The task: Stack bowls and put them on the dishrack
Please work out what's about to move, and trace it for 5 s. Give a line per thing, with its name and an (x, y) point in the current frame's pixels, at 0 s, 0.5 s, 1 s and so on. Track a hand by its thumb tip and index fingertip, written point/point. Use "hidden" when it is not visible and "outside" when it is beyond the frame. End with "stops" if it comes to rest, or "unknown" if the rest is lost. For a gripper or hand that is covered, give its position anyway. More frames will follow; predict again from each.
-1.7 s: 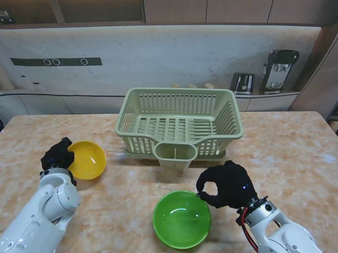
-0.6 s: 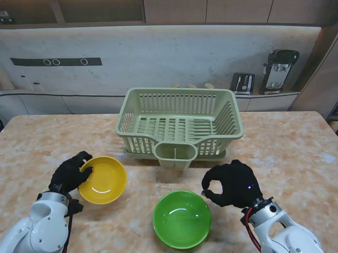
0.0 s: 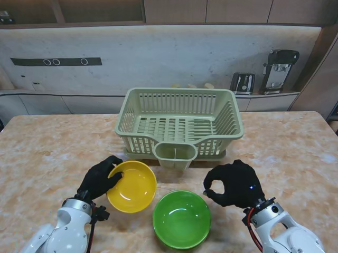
yellow bowl: (132, 187) (149, 194) (167, 201) (177, 208) (179, 213) (182, 217) (184, 221) stops
left hand: (122, 174)/(122, 161) (141, 180)/(142, 168) (160, 186)/(161, 174) (170, 191)/(173, 178) (172, 192)/(174, 180) (174, 194)/(176, 181) (174, 194)/(174, 181) (169, 196)/(165, 180) (172, 204)/(165, 185) (177, 209)/(171, 189) (177, 211)/(174, 191)

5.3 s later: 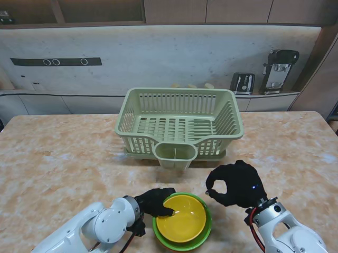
yellow bowl: (181, 218) (177, 216) (172, 209) (168, 202) (165, 192) (167, 173) (169, 149) (169, 128) (169, 115) (171, 109) (171, 107)
green bowl: (182, 221) (178, 219) (174, 212) (170, 204) (168, 193) (169, 175) (172, 151) (172, 130) (171, 118) (172, 113) (172, 111)
orange bowl: (182, 223) (178, 222) hidden hidden hidden hidden hidden hidden hidden hidden (171, 114)
left hand: (174, 212)/(175, 192) (172, 206)/(173, 189) (168, 196)/(167, 181) (162, 185)/(161, 172) (159, 174)/(157, 162) (160, 155)/(157, 143) (163, 130)/(159, 118) (163, 110)/(160, 98) (163, 99)/(160, 87) (165, 94)/(163, 82) (166, 93)/(165, 81)
right hand: (206, 192)/(209, 188) (206, 192)/(210, 188) (207, 191)/(211, 187) (209, 191)/(212, 186) (212, 191)/(215, 186) (220, 192)/(223, 187) (225, 193)/(228, 189) stops

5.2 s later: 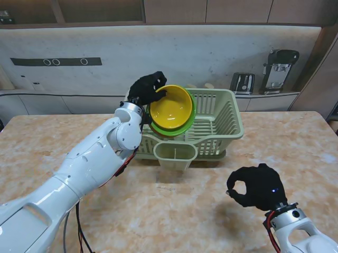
yellow bowl: (171, 106) (169, 107) (166, 109) (164, 113) (163, 118) (161, 120) (159, 119) (158, 122) (160, 121) (161, 116) (161, 116)
green bowl: (172, 111) (169, 112) (167, 113) (166, 117) (164, 120) (164, 121) (162, 122) (160, 123) (160, 121) stops
orange bowl: (171, 114) (169, 115) (167, 115) hidden hidden hidden hidden hidden hidden (160, 122) (160, 122)
left hand: (166, 93)/(165, 81) (164, 93)/(164, 82) (162, 96)/(162, 85) (160, 100)/(160, 89) (159, 106)/(160, 95) (157, 107)/(160, 96) (157, 107)/(161, 97) (157, 108)/(162, 101) (160, 109)/(163, 101) (161, 109)/(161, 100) (153, 114)/(153, 107)

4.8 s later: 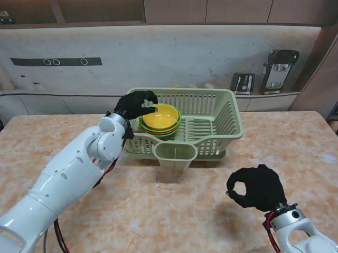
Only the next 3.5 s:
left hand: (157, 110)/(157, 102) (146, 123)/(145, 116) (134, 139)/(132, 132) (128, 149)/(125, 143) (125, 159)/(122, 154) (124, 167)/(119, 161) stops
right hand: (226, 192)/(230, 189) (225, 193)/(228, 189) (224, 193)/(228, 189) (223, 193)/(226, 189) (221, 193)/(225, 189) (218, 192)/(222, 188) (215, 184)/(218, 179) (219, 180)/(221, 176)

